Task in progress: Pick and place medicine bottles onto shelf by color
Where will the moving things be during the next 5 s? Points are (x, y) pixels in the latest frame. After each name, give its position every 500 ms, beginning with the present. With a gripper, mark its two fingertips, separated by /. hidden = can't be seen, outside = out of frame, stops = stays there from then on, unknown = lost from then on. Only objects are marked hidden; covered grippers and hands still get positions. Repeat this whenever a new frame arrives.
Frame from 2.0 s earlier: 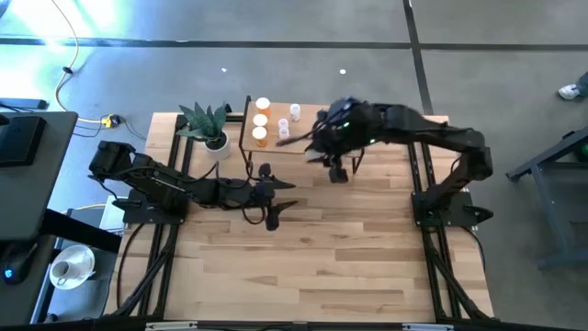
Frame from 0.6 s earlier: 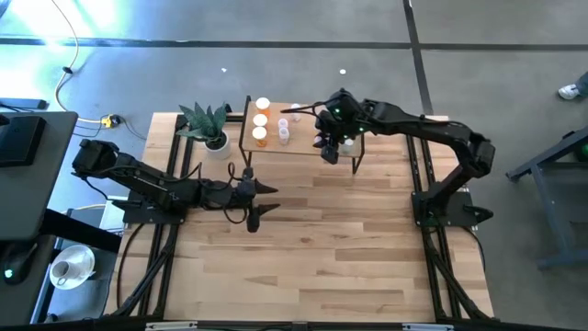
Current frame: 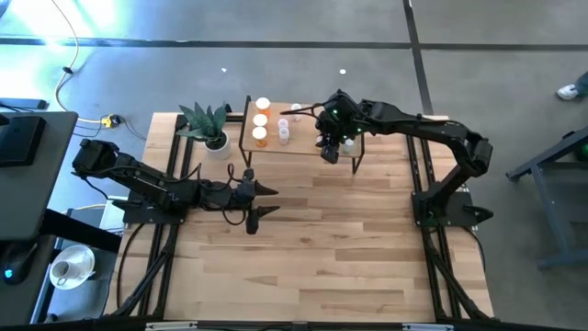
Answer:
robot's left gripper: (278, 194)/(280, 207) (278, 194)/(280, 207) (278, 194)/(280, 207) (274, 185)/(277, 198) (262, 173)/(265, 186) (249, 160)/(253, 172) (239, 156)/(243, 168) stops
robot's right gripper: (317, 146)/(319, 140) (318, 145)/(320, 137) (319, 143)/(321, 135) (307, 132)/(310, 123) (300, 105)/(304, 96) (298, 90)/(303, 81) (281, 104)/(285, 96) (271, 117)/(274, 108) (271, 105)/(274, 96) (274, 120)/(276, 112) (275, 123)/(277, 115)

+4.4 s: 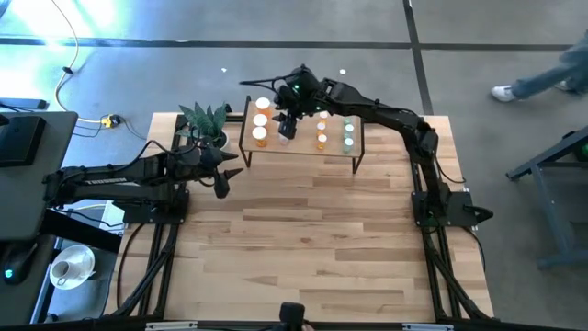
robot's right gripper: (273, 119)/(276, 110) (274, 123)/(277, 115) (277, 122)/(279, 114) (279, 123)/(282, 115) (286, 122)/(289, 113) (282, 119)/(285, 110) (275, 130)/(278, 121) (274, 132)/(277, 123) (277, 132)/(280, 124) (280, 135)/(283, 126) (285, 134)/(288, 125)

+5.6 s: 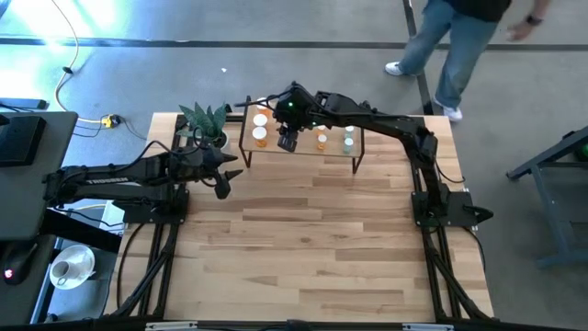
robot's left gripper: (238, 159)/(243, 170) (238, 159)/(243, 170) (238, 159)/(243, 170) (238, 159)/(242, 170) (235, 169)/(238, 180) (231, 173)/(233, 184) stops
robot's right gripper: (278, 130)/(281, 121) (282, 130)/(285, 121) (284, 131)/(287, 122) (286, 123)/(289, 114) (301, 142)/(303, 133) (325, 154)/(329, 144) (357, 163)/(360, 155) (365, 171)/(367, 163) (362, 180)/(365, 172) (364, 173)/(368, 167) (363, 175)/(367, 168)

